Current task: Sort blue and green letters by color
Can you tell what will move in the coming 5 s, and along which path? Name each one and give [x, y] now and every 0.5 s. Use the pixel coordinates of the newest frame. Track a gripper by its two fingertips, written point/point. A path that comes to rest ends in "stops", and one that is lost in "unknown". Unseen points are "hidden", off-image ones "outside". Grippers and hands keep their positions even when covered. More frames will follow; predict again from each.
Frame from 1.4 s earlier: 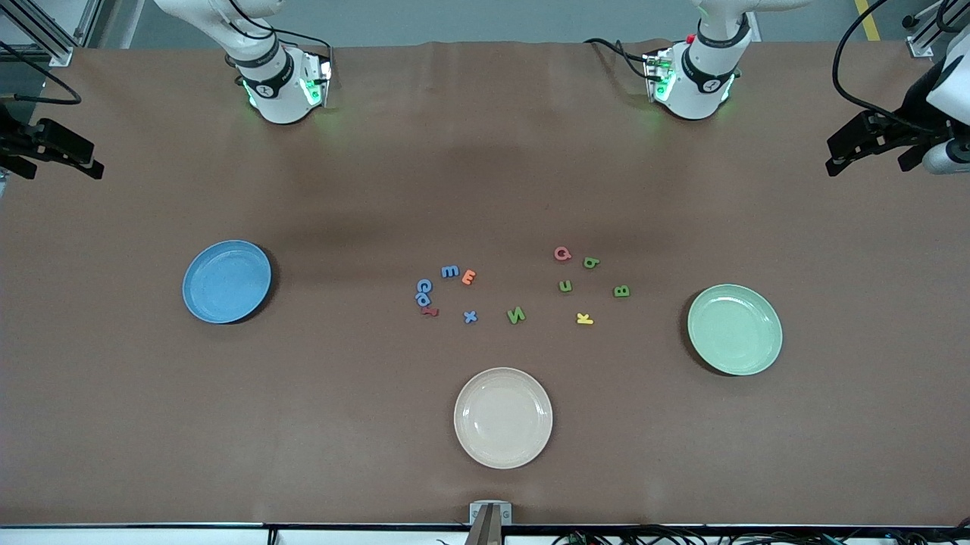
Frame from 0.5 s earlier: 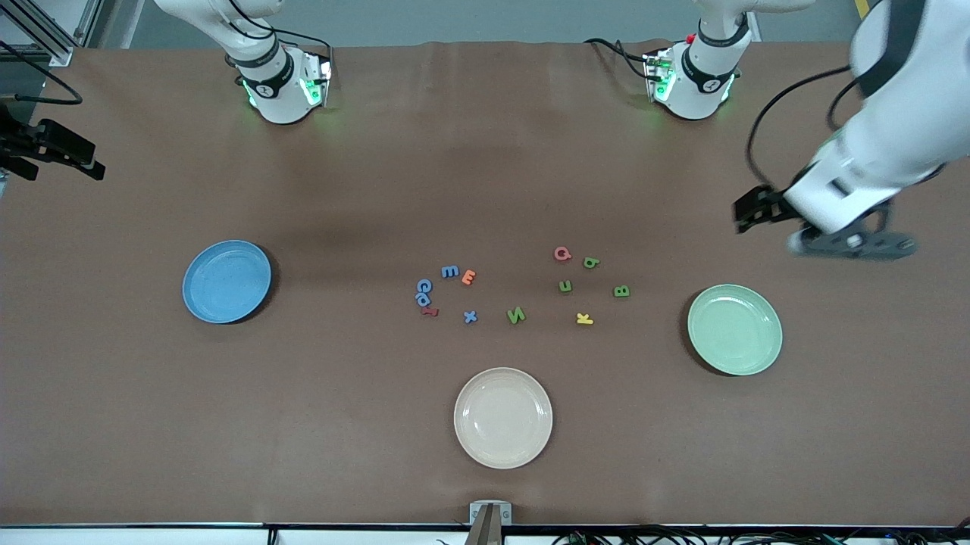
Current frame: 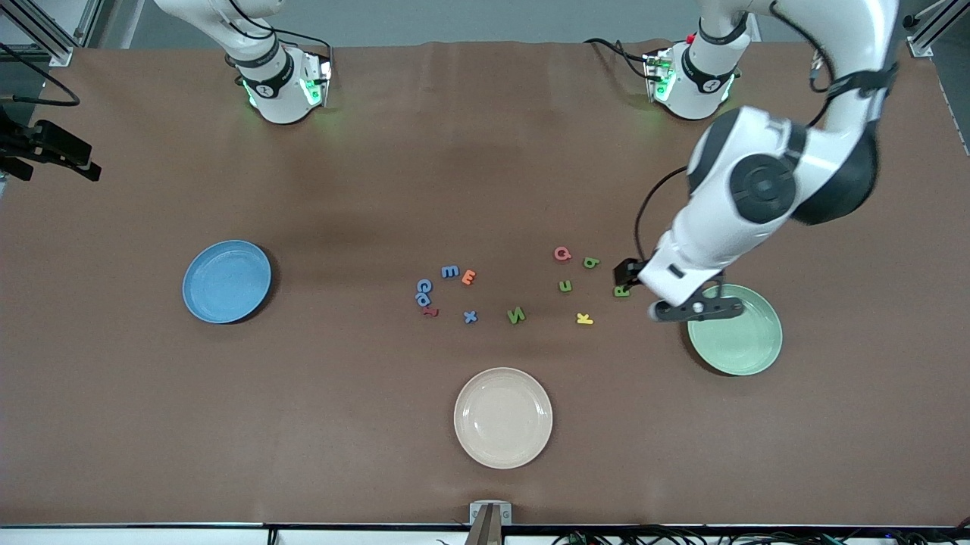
robot's left gripper: [625, 286]/[674, 283] [541, 310]/[584, 302] [511, 318]/[543, 307] [505, 324]/[528, 314] [509, 326]/[524, 319] [522, 333]/[535, 328] [619, 348]/[634, 343] [722, 333]/[737, 332] [723, 326]/[750, 325] [698, 317]/[742, 315] [625, 306]/[664, 302]
robot's right gripper: [35, 176]/[98, 176] [59, 205]/[118, 205] [160, 257]/[210, 256] [310, 269]/[355, 265] [387, 276]/[419, 272] [399, 288]/[428, 284] [405, 290]/[434, 285] [409, 287]/[437, 283] [412, 286]/[435, 283] [415, 287]/[429, 285] [371, 286]/[385, 282]

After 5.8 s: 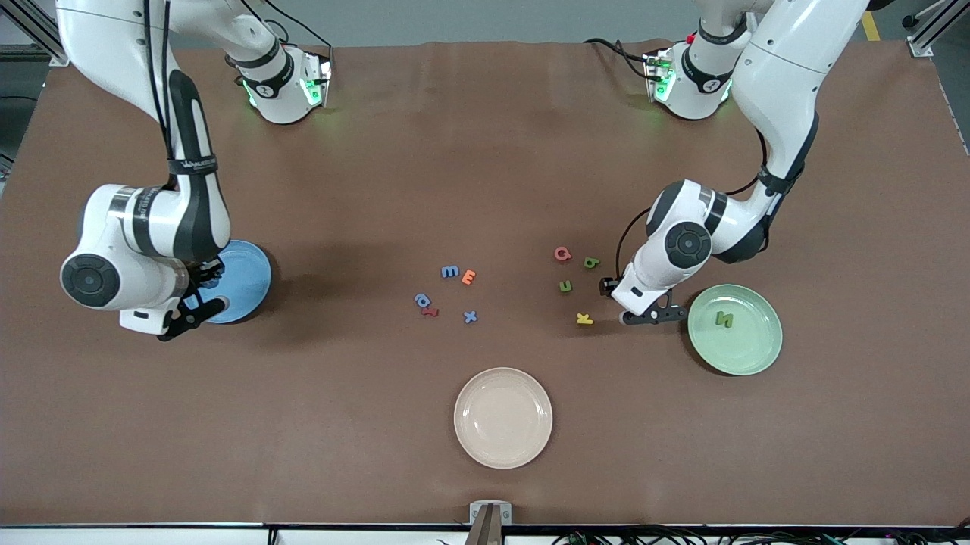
robot's left gripper: [607, 293]/[636, 290] [609, 289]/[633, 287] [618, 296]/[632, 294] [675, 314]/[690, 312] [745, 322]/[760, 322] [749, 327]/[776, 326] [712, 322]/[756, 324] [645, 292]/[687, 295] [593, 267]/[628, 270] [582, 263]/[612, 266] [576, 260]/[600, 263]
robot's right gripper: [202, 283]/[216, 275] [196, 282]/[227, 267] [270, 275]/[312, 266] [348, 282]/[389, 270] [388, 292]/[424, 279] [400, 296]/[436, 284] [403, 297]/[436, 286] [407, 298]/[437, 289] [409, 302]/[438, 292] [411, 303]/[437, 295] [420, 302]/[431, 299]

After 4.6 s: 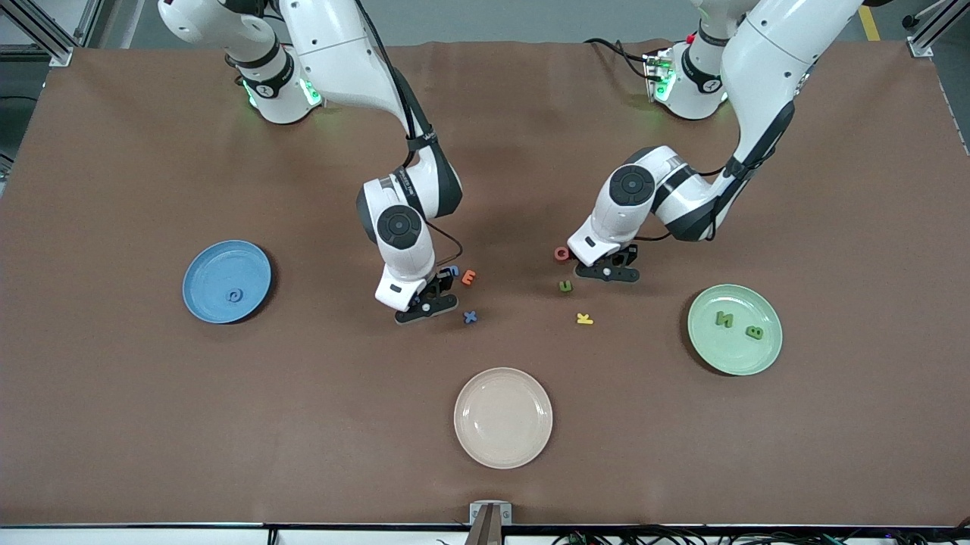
robot's left gripper: [580, 263]/[609, 266] [577, 260]/[600, 263] [581, 260]/[595, 262] [594, 277]/[609, 278] [648, 304]/[665, 305] [715, 317]/[732, 319] [735, 318]/[753, 320] [742, 319]/[759, 321] [744, 319]/[761, 321] [745, 319]/[762, 320] [750, 327]/[767, 328]
robot's right gripper: [412, 303]/[436, 295] [420, 302]/[430, 299] [394, 302]/[405, 299] [288, 292]/[299, 287] [230, 275]/[241, 270] [216, 279]/[242, 268] [242, 278]/[283, 267] [334, 263]/[374, 253] [405, 255]/[443, 249] [424, 257]/[462, 254] [431, 265]/[468, 262]

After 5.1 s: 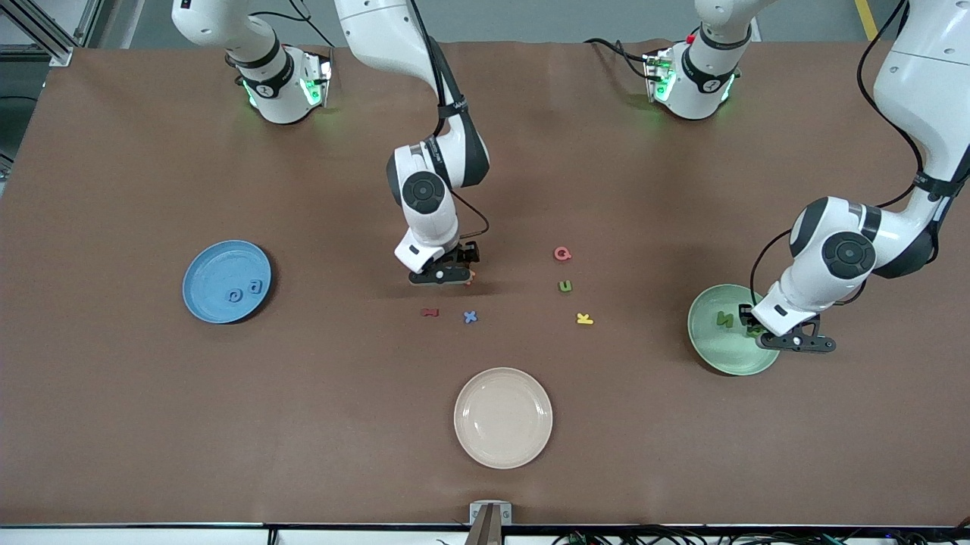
robot's left gripper: [750, 328]/[767, 330] [748, 329]/[776, 331] [741, 332]/[786, 335] [699, 321]/[746, 322] [650, 311]/[695, 310] [588, 290]/[631, 287] [562, 286]/[596, 282] [557, 283]/[581, 278] [554, 284]/[576, 281] stops
robot's right gripper: [430, 267]/[466, 265] [432, 272]/[460, 271] [439, 275]/[456, 273] [432, 274]/[448, 273] [334, 284]/[351, 279] [234, 285]/[250, 276] [208, 285]/[234, 271] [205, 290]/[242, 270] [225, 292]/[267, 278] [267, 287]/[312, 284] [358, 278]/[401, 285]

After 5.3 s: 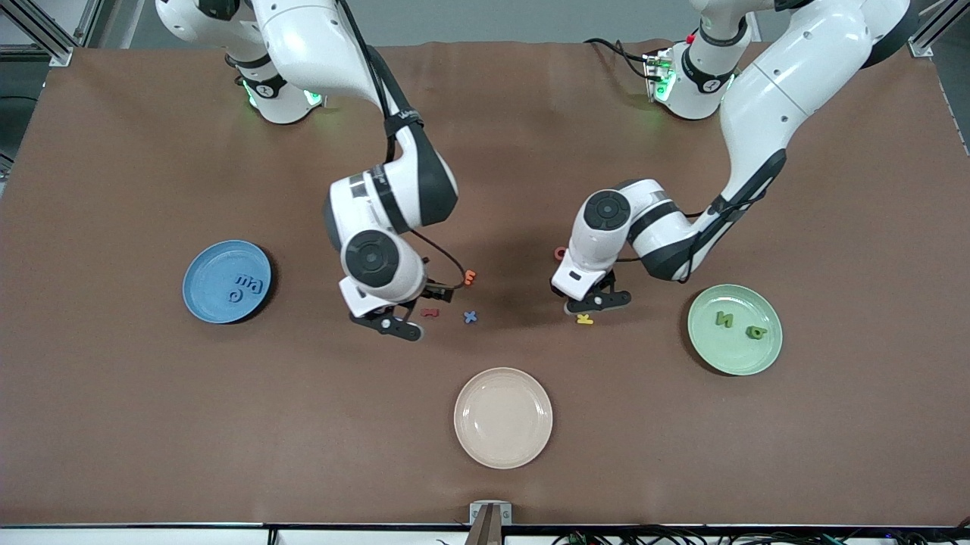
robot's left gripper: [570, 297]/[580, 295] [619, 322]/[631, 321] [683, 340]/[696, 340] [738, 344]/[750, 346] [750, 345]/[763, 348] [765, 340]/[778, 343] [754, 335]/[767, 338] [749, 332]/[770, 338] [743, 338]/[787, 349] [778, 358]/[828, 364] [780, 368]/[834, 374]
robot's right gripper: [396, 281]/[438, 293] [439, 290]/[477, 307] [447, 301]/[484, 314] [449, 309]/[485, 318] [454, 314]/[482, 319] [462, 317]/[480, 319] [459, 320]/[472, 322] [384, 324]/[396, 324] [283, 306]/[297, 306] [229, 278]/[243, 278] [204, 273]/[217, 272]

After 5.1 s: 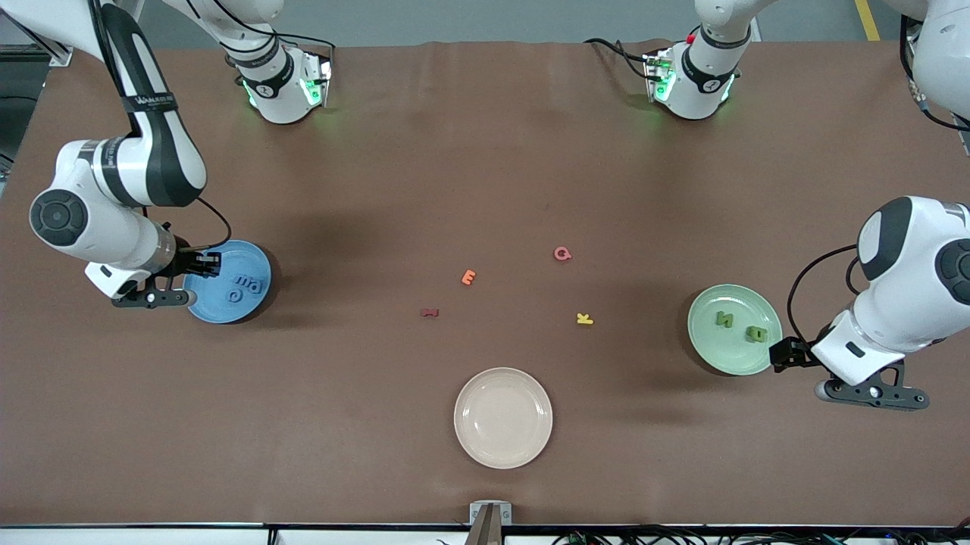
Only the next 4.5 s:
robot's left gripper: [778, 368]/[834, 374] [771, 354]/[831, 361] [780, 318]/[845, 324] [817, 252]/[885, 252] [800, 186]/[867, 185] [816, 168]/[882, 165] [817, 166]/[885, 164] [812, 171]/[880, 170] stops
robot's right gripper: [202, 272]/[214, 271] [173, 268]/[208, 265] [133, 257]/[181, 253] [84, 229]/[140, 227] [79, 202]/[139, 203] [76, 191]/[136, 192] [64, 181]/[124, 183] [31, 165]/[97, 168] [36, 173]/[102, 174] [44, 163]/[109, 164]

